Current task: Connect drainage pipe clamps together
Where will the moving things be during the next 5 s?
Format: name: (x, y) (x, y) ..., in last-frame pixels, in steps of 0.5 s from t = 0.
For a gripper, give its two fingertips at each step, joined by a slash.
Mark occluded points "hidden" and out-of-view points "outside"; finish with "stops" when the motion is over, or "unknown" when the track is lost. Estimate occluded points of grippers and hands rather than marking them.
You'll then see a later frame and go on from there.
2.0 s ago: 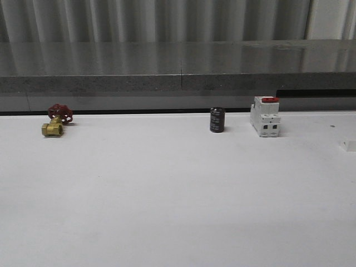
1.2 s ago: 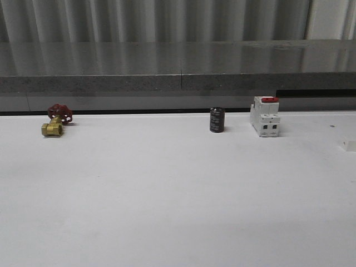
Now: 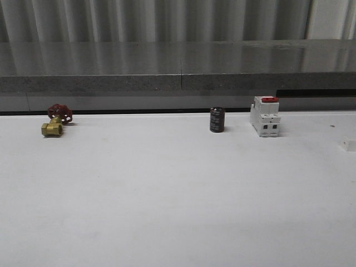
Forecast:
white half-ring pipe clamp: hidden hidden hidden hidden hidden hidden (105, 134) (125, 158) (125, 163) (125, 166) (125, 168)
robot's left gripper: outside outside outside outside outside outside (93, 140)/(102, 139) (104, 166)/(113, 166) (101, 168)/(118, 166) (90, 134)/(120, 132) (10, 26)/(46, 23)

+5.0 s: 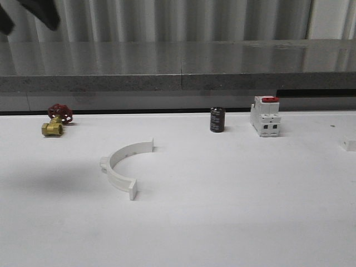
white half-ring pipe clamp: (351, 145) (351, 145) (351, 145) (351, 145) (351, 145) (351, 145) (351, 145) (351, 145) (350, 139) (349, 130) (348, 122)
robot's left gripper: (10, 26)/(46, 23) outside outside outside outside outside outside outside outside stops

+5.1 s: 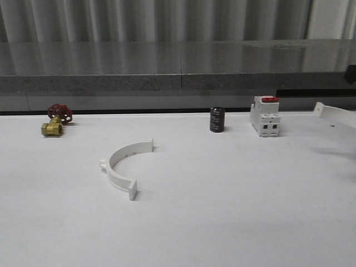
white half-ring pipe clamp: (348, 121) (291, 133) (235, 146) (178, 159) (173, 163) (169, 164) (168, 164) (169, 164) (166, 166) stops
robot's right gripper: outside (299, 133)/(315, 134) (228, 139)/(240, 139) (191, 154)/(202, 154) (189, 159)/(200, 160) (183, 157)/(194, 159) (184, 159)/(195, 161) (184, 159)/(195, 161) (182, 162)/(194, 164) (180, 164)/(196, 166) (166, 148)/(195, 152)

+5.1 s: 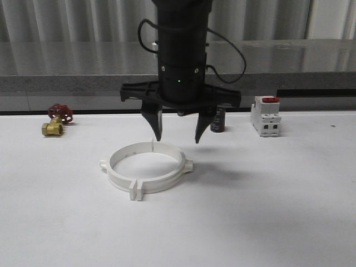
robot's right gripper: (163, 137)/(193, 140) (241, 54)/(273, 54) outside outside outside outside outside outside outside stops

